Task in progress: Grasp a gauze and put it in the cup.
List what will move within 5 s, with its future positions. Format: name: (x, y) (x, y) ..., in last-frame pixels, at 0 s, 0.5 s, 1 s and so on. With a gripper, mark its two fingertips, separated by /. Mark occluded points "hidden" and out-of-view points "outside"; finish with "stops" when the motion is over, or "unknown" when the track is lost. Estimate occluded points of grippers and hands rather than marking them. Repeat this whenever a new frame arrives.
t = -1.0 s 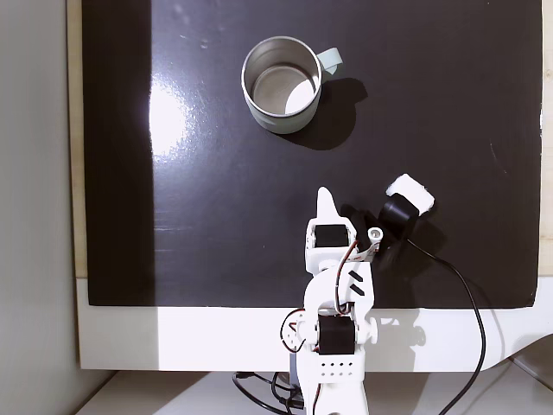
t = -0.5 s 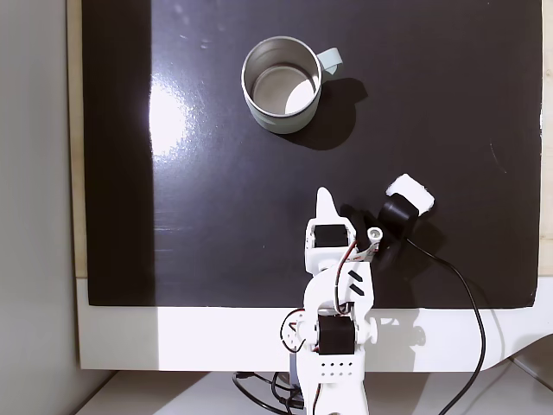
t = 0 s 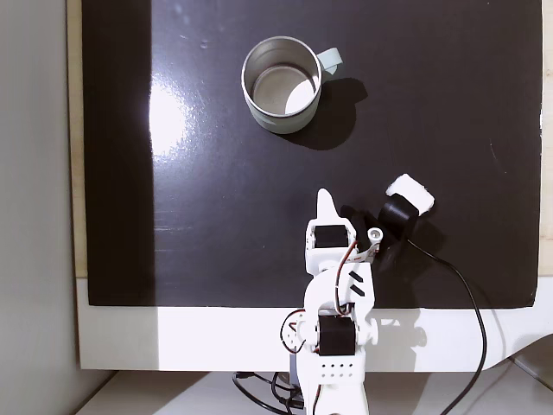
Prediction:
white gauze roll: (410, 195) (410, 195) (410, 195) (410, 195) (410, 195) (410, 195) (410, 195) (407, 201) (409, 207) (421, 188) (376, 123)
gripper: (326, 191)/(326, 191) (340, 178)/(340, 178) (411, 194)/(411, 194) (411, 202)/(427, 188) (414, 203)/(444, 172) (405, 209)/(432, 177) (398, 211)/(422, 181) (399, 212)/(406, 204) (409, 214)/(415, 207) (424, 200)/(431, 192) (379, 128)/(385, 120)

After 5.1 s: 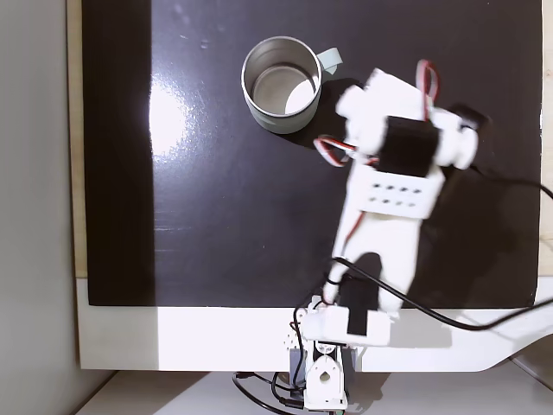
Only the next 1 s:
gripper: (365, 115)/(370, 106) (298, 84)/(301, 74) (270, 84)/(272, 74)

